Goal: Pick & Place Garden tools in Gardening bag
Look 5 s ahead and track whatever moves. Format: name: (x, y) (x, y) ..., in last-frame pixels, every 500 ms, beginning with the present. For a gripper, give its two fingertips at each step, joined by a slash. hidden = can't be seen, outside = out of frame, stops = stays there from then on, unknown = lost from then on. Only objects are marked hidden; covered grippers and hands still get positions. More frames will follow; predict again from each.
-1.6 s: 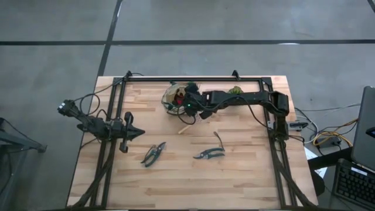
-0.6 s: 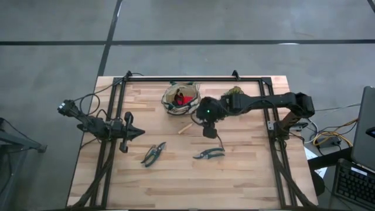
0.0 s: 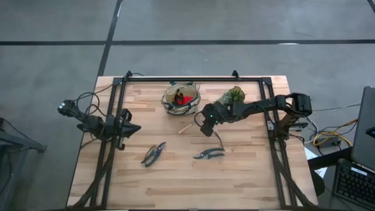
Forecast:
small trowel with light wooden handle: (190, 125) (191, 126) (192, 127) (191, 129) (188, 134) (184, 137) (180, 140) (179, 142) (178, 143) stops
robot's left gripper: (142, 129)/(142, 129) (142, 128)/(142, 129) (142, 128)/(142, 129) (142, 128)/(142, 128) (144, 127)/(144, 129) (150, 128)/(150, 133) (161, 131)/(162, 136) (172, 133)/(173, 138) (176, 133)/(176, 137) stops
robot's right gripper: (203, 121)/(205, 118) (200, 122)/(202, 119) (202, 120)/(202, 119) (202, 120)/(202, 120) (195, 123)/(195, 123) (188, 124)/(188, 124) (184, 128)/(184, 128) (183, 129)/(183, 129) stops

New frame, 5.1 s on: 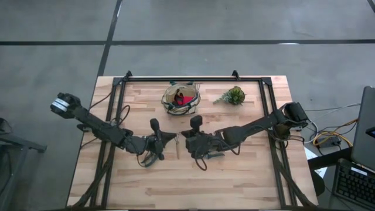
canvas gardening bag: (180, 98) (180, 98) (180, 98) (180, 98) (180, 98) (181, 98) (181, 98) (181, 99) (182, 101) (182, 103) (183, 106)
small trowel with light wooden handle: (178, 145) (172, 135) (166, 122) (158, 105) (160, 99) (161, 94) (162, 93) (164, 94) (168, 100) (171, 106) (174, 114)
robot's left gripper: (176, 135)/(176, 135) (174, 130)/(174, 130) (161, 115)/(161, 115) (154, 99)/(155, 99) (155, 90)/(156, 90) (156, 83)/(156, 83) (156, 80)/(157, 80) (160, 86)/(160, 86) (166, 93)/(166, 94) (167, 96)/(168, 97) (171, 111)/(171, 111)
robot's right gripper: (182, 132)/(182, 132) (183, 133)/(183, 128) (187, 134)/(187, 127) (187, 134)/(187, 127) stops

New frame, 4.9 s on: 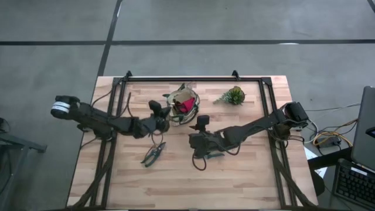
small trowel with light wooden handle: (173, 113) (175, 119) (176, 125) (176, 127) (176, 127) (176, 127) (176, 127) (176, 127) (176, 127) (176, 127) hidden
teal pruning shears: (210, 154) (210, 154) (210, 154) (210, 154) (210, 154) (210, 154) (210, 154) (209, 155) (206, 153) (201, 151) (197, 152)
robot's left gripper: (171, 108)/(171, 108) (173, 122)/(173, 123) (175, 122)/(176, 126) (177, 121)/(180, 127) (181, 124)/(183, 131) (181, 125)/(183, 132) (181, 125)/(183, 132) (181, 125)/(183, 133) (181, 127)/(183, 133) (184, 131)/(185, 137) (189, 137)/(190, 142)
robot's right gripper: (189, 134)/(190, 127) (189, 133)/(190, 126) (189, 134)/(190, 126) (202, 145)/(202, 137) (221, 156)/(219, 149) (221, 160)/(219, 153) (220, 160)/(219, 154) (219, 156)/(219, 155) (219, 151)/(219, 150) (209, 148)/(208, 147) (204, 143)/(203, 142)

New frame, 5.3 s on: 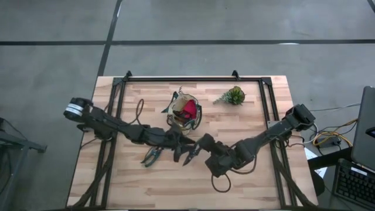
teal pruning shears: (194, 152) (195, 149) (195, 146) (195, 140) (193, 130) (191, 126) (190, 125) stops
robot's left gripper: (196, 142)/(196, 147) (198, 141)/(199, 147) (198, 143)/(198, 145) (198, 138)/(198, 141) (196, 126)/(197, 129) (194, 123)/(196, 127) (192, 122)/(193, 124) (192, 123)/(193, 125) (193, 125)/(195, 128) stops
robot's right gripper: (204, 143)/(203, 142) (203, 143)/(202, 142) (203, 142)/(202, 142) (204, 142)/(202, 139) (209, 138)/(210, 134) (208, 126)/(210, 122) (199, 123)/(202, 117) (197, 122)/(200, 114) (194, 123)/(196, 117) (193, 124)/(194, 122) (194, 123)/(194, 122)

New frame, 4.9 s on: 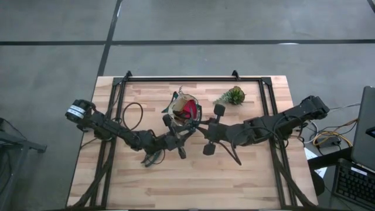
teal pruning shears: (187, 126) (189, 124) (197, 121) (203, 116) (209, 122) (206, 121) (201, 119) (200, 118) (198, 118) stops
thin tool with dark brown handle: (192, 115) (197, 114) (200, 112) (205, 108) (209, 115) (206, 113) (201, 112) (200, 111) (200, 111) (199, 107) (200, 104)
robot's left gripper: (194, 127)/(196, 130) (191, 126)/(195, 136) (189, 134)/(193, 146) (189, 135)/(193, 147) stops
robot's right gripper: (194, 123)/(194, 122) (198, 120)/(198, 118) (200, 118)/(200, 117) (205, 115)/(206, 114) (213, 120)/(213, 119) (210, 118)/(210, 116) (204, 115)/(204, 114) (203, 115)/(203, 114) (201, 114)/(201, 113) (198, 113)/(198, 112) (198, 109)/(198, 108)

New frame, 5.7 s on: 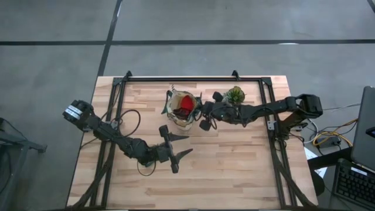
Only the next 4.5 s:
canvas gardening bag: (182, 109) (181, 109) (181, 109) (181, 109) (181, 109) (181, 109) (183, 109) (189, 109) (192, 112) (195, 115)
teal pruning shears: (197, 114) (196, 114) (197, 115) (197, 115) (197, 116) hidden hidden hidden hidden (199, 132)
thin tool with dark brown handle: (200, 101) (200, 103) (201, 106) hidden hidden hidden (203, 108) (207, 108) (211, 121) (214, 132)
robot's left gripper: (189, 137)/(193, 149) (189, 137)/(193, 149) (189, 137)/(193, 149) (189, 137)/(193, 148) (182, 128)/(188, 139) stops
robot's right gripper: (198, 108)/(198, 107) (198, 109)/(199, 107) (197, 111)/(200, 104) (196, 118)/(199, 108) (186, 126)/(187, 116) (180, 124)/(181, 116) (182, 121)/(182, 120) (190, 121)/(190, 121) (190, 121)/(190, 121) (193, 126)/(192, 125)

